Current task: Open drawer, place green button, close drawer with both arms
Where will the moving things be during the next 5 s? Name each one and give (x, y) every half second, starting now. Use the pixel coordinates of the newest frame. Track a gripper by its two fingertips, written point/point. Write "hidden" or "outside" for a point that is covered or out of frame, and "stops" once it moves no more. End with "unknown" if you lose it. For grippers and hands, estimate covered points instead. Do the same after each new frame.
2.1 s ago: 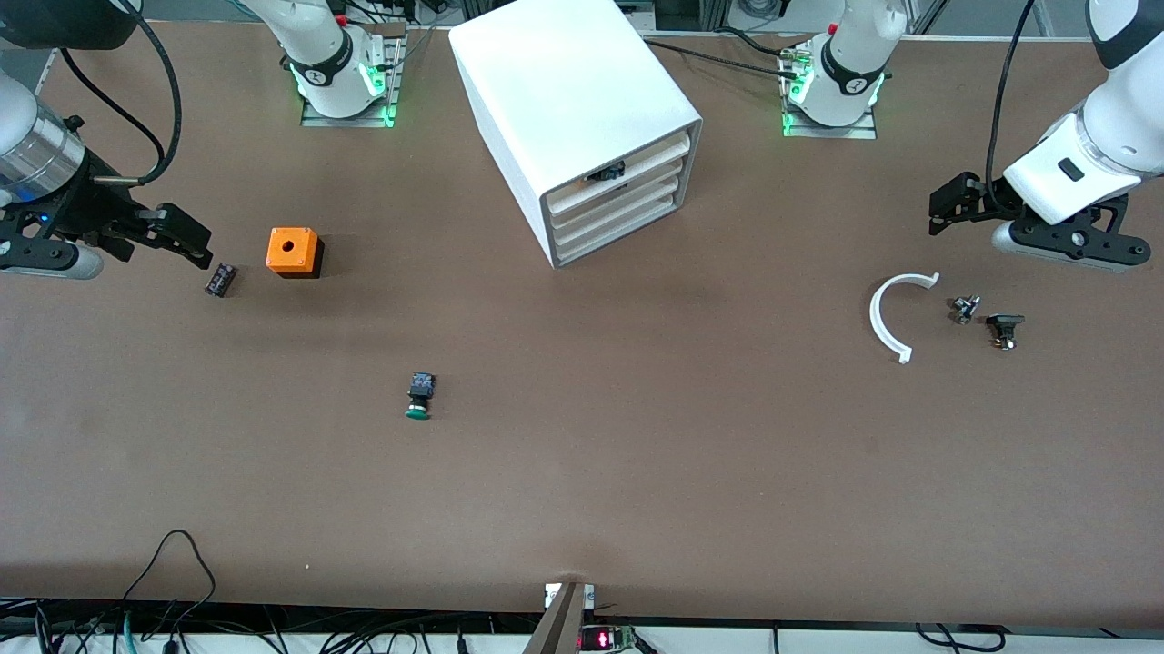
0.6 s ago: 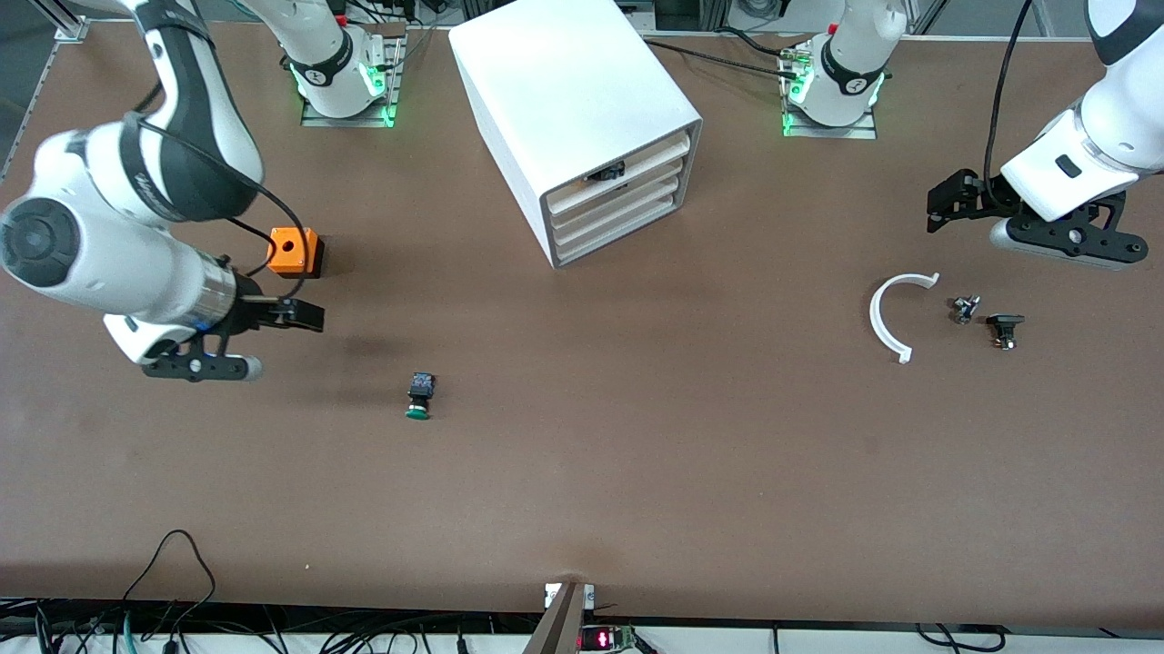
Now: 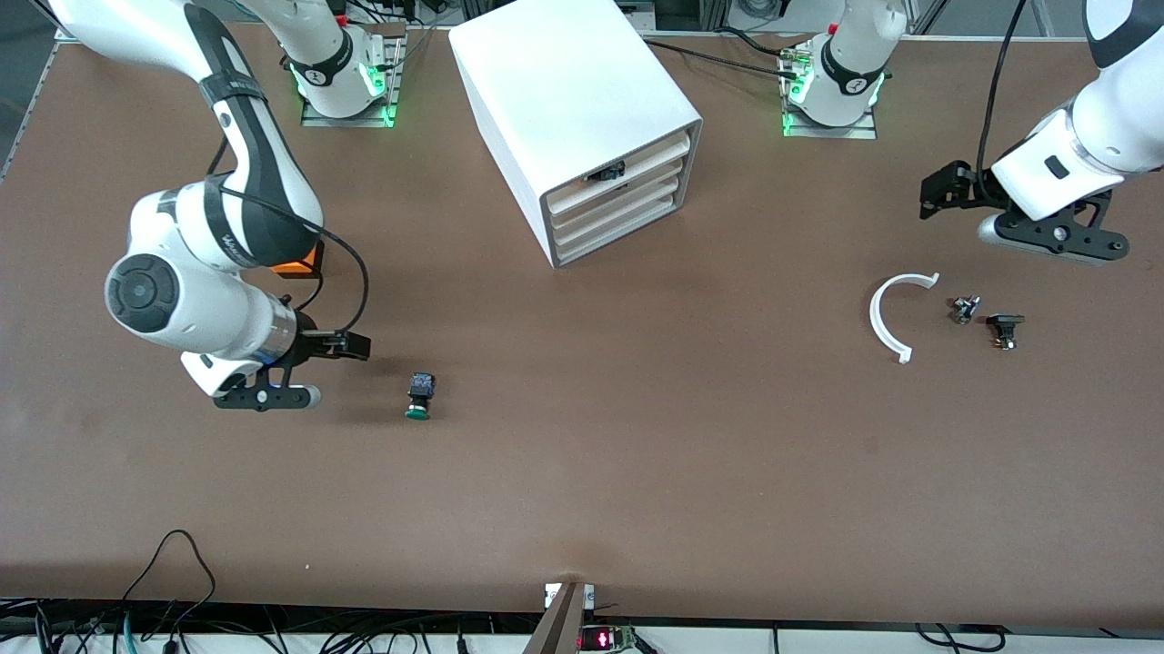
green push button: (420, 394) (420, 394) (420, 394) (420, 394) (420, 394) (418, 397) (411, 402) (402, 398) (410, 370) (459, 325) (516, 285)
white drawer: (587, 158) (587, 158) (587, 158) (587, 158) (587, 158) (587, 158) (587, 158) (588, 160) (595, 173) (617, 209) (635, 239)
robot's left gripper: (924, 213)/(992, 227) (859, 163)/(911, 185) (775, 176)/(796, 211) (707, 192)/(714, 223) (675, 202)/(673, 225) (649, 198)/(648, 216) (639, 195)/(639, 210) (633, 197)/(633, 200) (645, 217)/(646, 221) (674, 259)/(674, 263) (683, 277)/(684, 280)
robot's right gripper: (308, 355)/(362, 354) (356, 364)/(407, 366) (387, 375)/(433, 385) (396, 382)/(441, 391) (408, 385)/(433, 389) (411, 386)/(430, 389) (405, 391)/(425, 395) (396, 381)/(419, 386) (402, 351)/(426, 358) (448, 300)/(471, 313) (525, 260)/(544, 279)

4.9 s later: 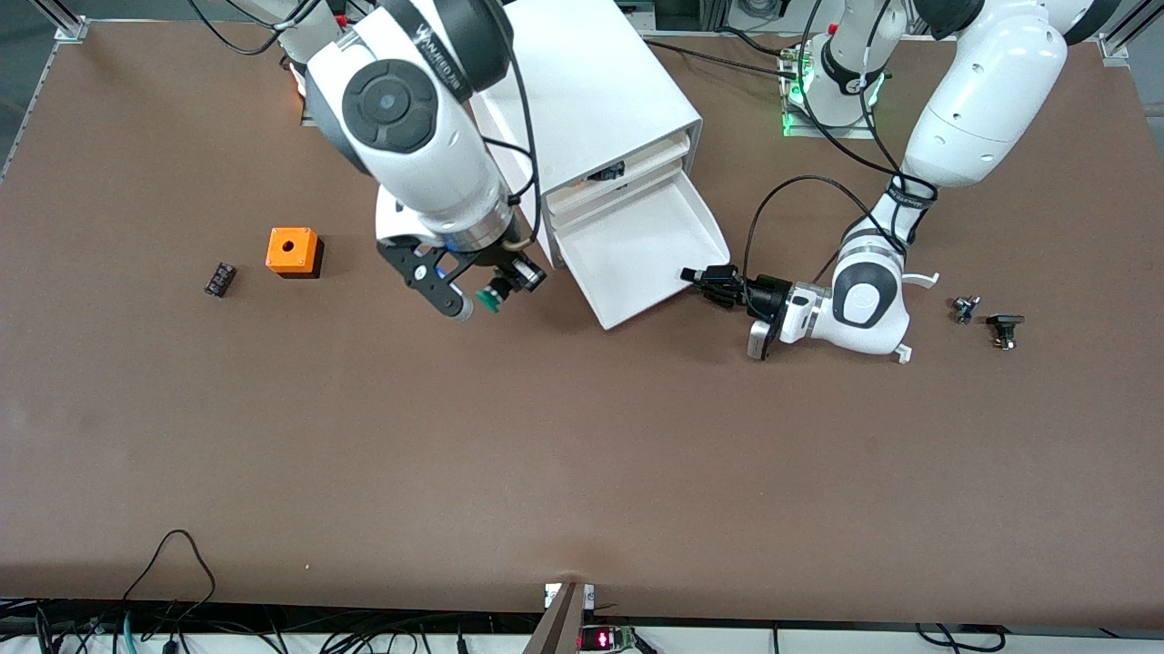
green push button: (500, 287) (591, 275) (636, 276) (652, 281) (654, 289) stops
robot's left gripper: (682, 275)/(682, 278) (688, 279)/(689, 288) (719, 274)/(734, 293) (787, 252)/(828, 272) (824, 268)/(884, 281) (853, 281)/(918, 292) (852, 286)/(918, 289) (832, 309)/(895, 302) (747, 339)/(798, 324) (701, 336)/(744, 316) (678, 326)/(719, 307)
robot's right gripper: (510, 264)/(529, 282) (606, 253)/(620, 274) (657, 262)/(668, 281) (664, 268)/(673, 286) (664, 278)/(671, 296) (658, 265)/(675, 307) (627, 274)/(650, 320) (529, 311)/(567, 353) (399, 337)/(448, 371) (278, 327)/(334, 348) (226, 299)/(286, 312)

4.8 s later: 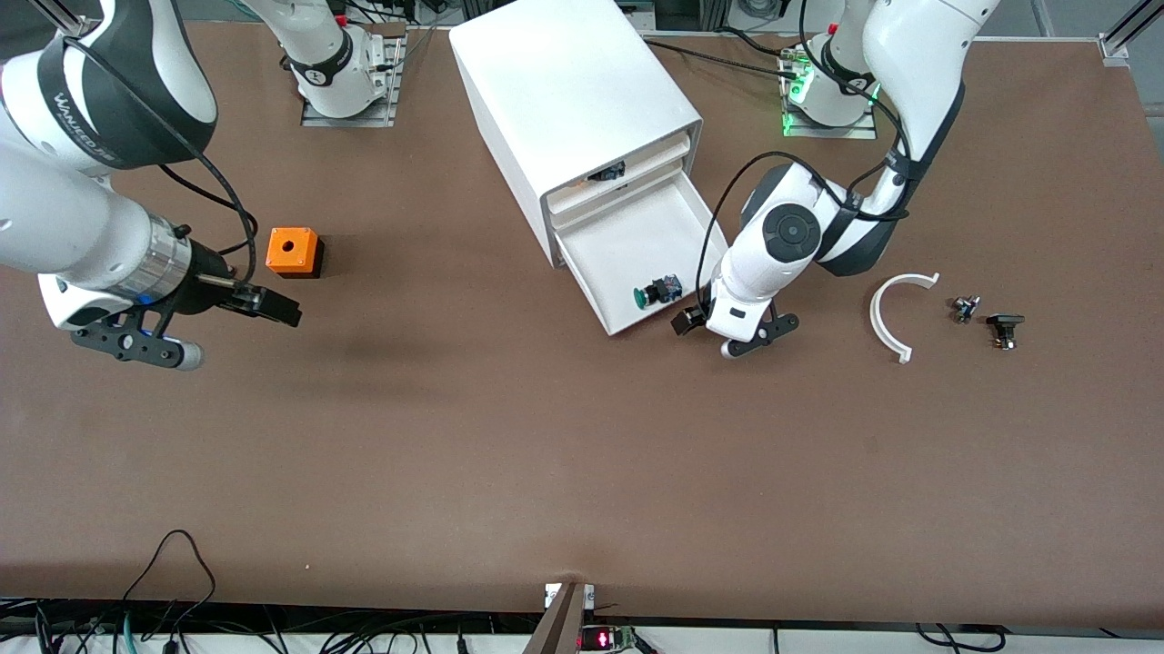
green push button: (658, 291) (656, 288) (629, 252) (620, 236) (611, 219) stops
white drawer: (638, 243) (637, 241) (613, 201) (602, 183) (592, 165) stops
robot's left gripper: (683, 328)/(724, 309) (662, 311)/(704, 294) (631, 275)/(673, 260) (611, 248)/(653, 234) (601, 236)/(643, 221) (622, 251)/(668, 238) (706, 268)/(763, 265) (814, 263)/(882, 276) (917, 254)/(988, 266) (938, 246)/(1008, 258) (942, 246)/(1013, 257)
robot's right gripper: (235, 304)/(294, 319) (202, 289)/(263, 302) (153, 263)/(217, 276) (132, 222)/(199, 233) (141, 225)/(208, 234) (134, 225)/(202, 234) (134, 225)/(203, 233) (136, 225)/(205, 232) (133, 227)/(203, 231) stops

